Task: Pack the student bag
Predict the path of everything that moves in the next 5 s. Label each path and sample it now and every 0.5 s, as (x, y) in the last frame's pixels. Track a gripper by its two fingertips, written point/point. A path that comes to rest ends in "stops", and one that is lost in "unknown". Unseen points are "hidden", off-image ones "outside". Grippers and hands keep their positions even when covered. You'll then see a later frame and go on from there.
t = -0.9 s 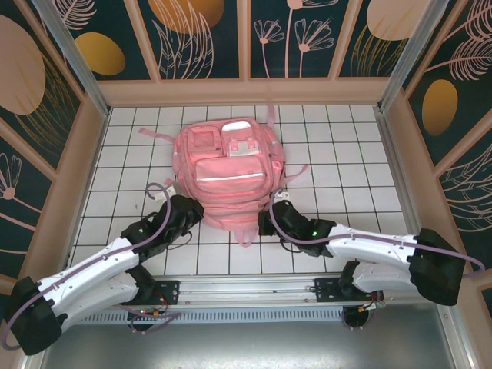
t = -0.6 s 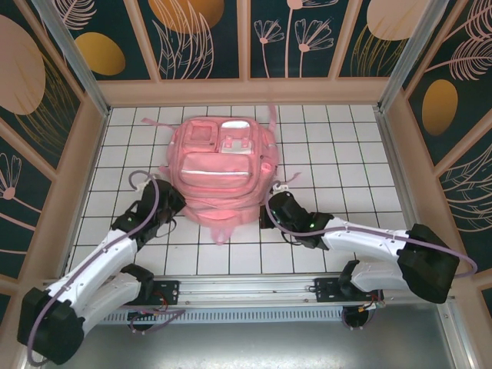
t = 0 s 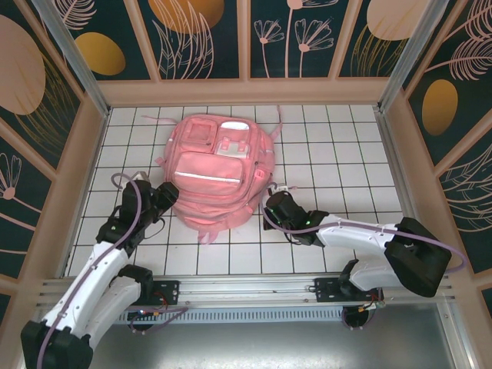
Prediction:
robot's left gripper: (165, 196)/(173, 188) (205, 216)/(212, 209) (216, 219)/(227, 210) (216, 217)/(226, 208) (216, 217)/(227, 208) (215, 216)/(227, 207) (212, 208)/(212, 208) (194, 211)/(194, 210) (199, 208)/(199, 208) (226, 200)/(227, 200) (208, 202)/(228, 190)
robot's right gripper: (268, 210)/(268, 210) (263, 208)/(268, 207) (260, 211)/(268, 209) (249, 211)/(255, 208) (248, 209)/(250, 208) (247, 207)/(247, 207) (250, 208)/(250, 208) (264, 194)/(264, 194) (266, 183)/(266, 183) (283, 171)/(283, 171) (290, 159)/(308, 162)

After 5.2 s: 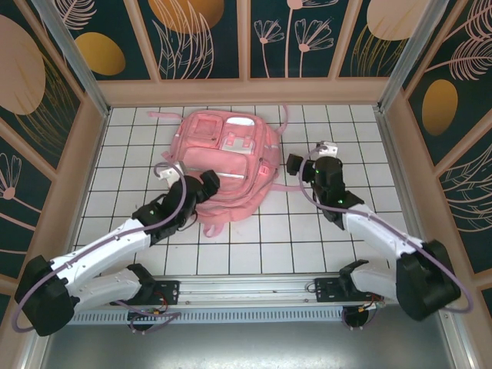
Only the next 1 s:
robot's left gripper: (188, 188)/(211, 175) (147, 165)/(173, 151) (115, 176)/(140, 163)
robot's right gripper: (295, 155)/(321, 159) (311, 162)/(340, 164) (333, 161)/(360, 167)

